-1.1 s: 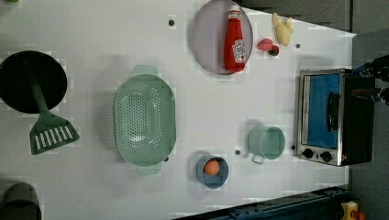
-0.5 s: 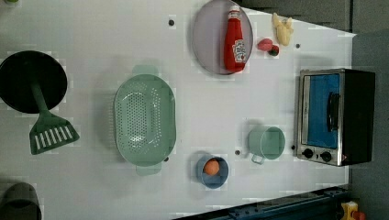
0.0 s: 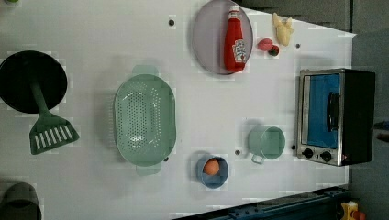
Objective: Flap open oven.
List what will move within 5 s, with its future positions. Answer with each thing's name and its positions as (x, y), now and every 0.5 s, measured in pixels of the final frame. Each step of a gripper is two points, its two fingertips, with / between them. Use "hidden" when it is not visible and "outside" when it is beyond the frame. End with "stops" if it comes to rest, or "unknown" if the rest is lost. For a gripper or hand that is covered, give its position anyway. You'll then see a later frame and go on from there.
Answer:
blue toaster oven door: (323, 111) (323, 111) (323, 111) (323, 111) (323, 111) (323, 111) (322, 111) (319, 111) (310, 111) (298, 110) (291, 109)
robot gripper: (377, 137)/(373, 126) (361, 142)/(357, 136) (369, 131)/(366, 128) (365, 124)/(363, 122) (347, 122)/(346, 120) (336, 121)/(334, 119) (333, 118)/(330, 116) (326, 117)/(323, 115) (309, 115)/(305, 113) (288, 113)/(283, 112) (278, 112)/(273, 111)

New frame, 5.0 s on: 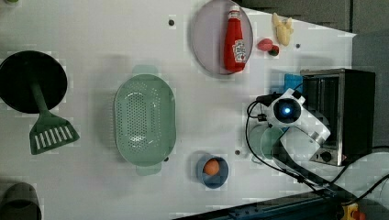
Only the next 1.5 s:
robot gripper: (277, 113)/(272, 112) (280, 101)/(274, 98) (311, 98)/(307, 93) (368, 105)/(366, 100)

